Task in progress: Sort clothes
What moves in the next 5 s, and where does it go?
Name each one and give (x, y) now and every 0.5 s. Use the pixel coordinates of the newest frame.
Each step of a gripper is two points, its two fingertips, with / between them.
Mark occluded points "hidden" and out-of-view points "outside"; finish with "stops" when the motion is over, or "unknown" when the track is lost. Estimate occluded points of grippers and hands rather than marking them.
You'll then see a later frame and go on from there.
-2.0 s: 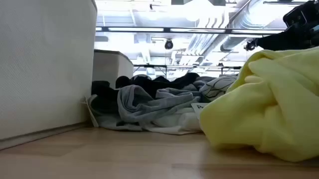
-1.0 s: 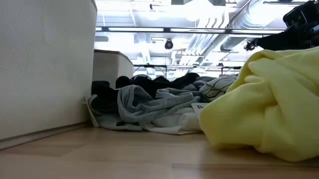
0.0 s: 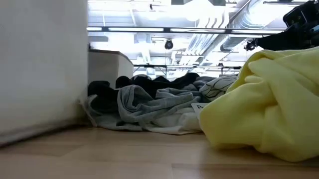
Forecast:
small dark garment: (137, 85) (137, 85) (137, 85) (137, 82) (138, 77) (140, 73) hidden hidden hidden hidden hidden
left gripper: outside outside (159, 48)/(154, 44) (159, 54)/(154, 50) (157, 62)/(154, 60) (156, 71)/(154, 70) outside outside outside outside outside

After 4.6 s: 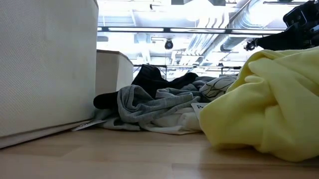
long black garment: (148, 87) (148, 87) (148, 87) (148, 87) (147, 88) (146, 88) (152, 71) (165, 37) hidden hidden hidden
left gripper: outside outside outside outside outside (151, 78)/(148, 76) (147, 70)/(144, 69) outside outside outside outside

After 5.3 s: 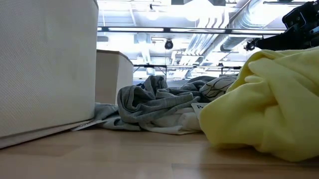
white garment: hidden hidden hidden hidden hidden hidden hidden hidden hidden (178, 65) (170, 31)
wide black garment: hidden hidden hidden hidden hidden hidden hidden hidden hidden (196, 76) (219, 74)
left gripper: outside outside outside outside (183, 23)/(175, 20) (185, 61)/(183, 57) (184, 94)/(186, 90) (183, 100)/(185, 98) (184, 98)/(185, 97) (189, 44)/(190, 42) outside

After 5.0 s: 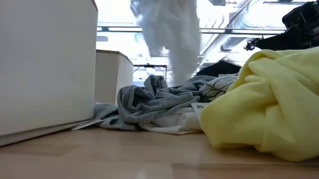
white garment: (170, 31) (126, 29) (105, 31) (113, 37) hidden hidden hidden hidden hidden hidden hidden
left gripper: outside outside outside (115, 9)/(116, 8) (91, 62)/(92, 60) (95, 70)/(95, 67) (98, 73)/(97, 70) (101, 70)/(100, 66) (109, 60)/(108, 56) (124, 37)/(128, 34) outside

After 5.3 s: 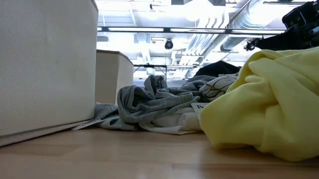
wide black garment: (218, 74) (218, 74) (218, 74) (218, 74) (217, 75) (208, 68) (192, 30) (185, 23) (185, 26) hidden hidden
left gripper: outside outside outside outside (137, 0)/(134, 0) (139, 0)/(136, 0) outside outside (188, 7)/(186, 5) outside outside
right gripper: (255, 42)/(256, 45) (257, 11)/(267, 44) (234, 19)/(241, 43) (212, 42)/(215, 48) (217, 73)/(220, 71) (212, 70)/(215, 69) outside (184, 4)/(186, 6) (190, 2)/(192, 5) outside outside

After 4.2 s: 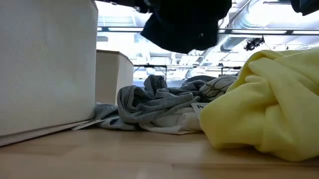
right gripper: (193, 1)/(195, 4) outside outside outside outside outside outside outside outside (233, 0)/(240, 3) (231, 0)/(238, 6)

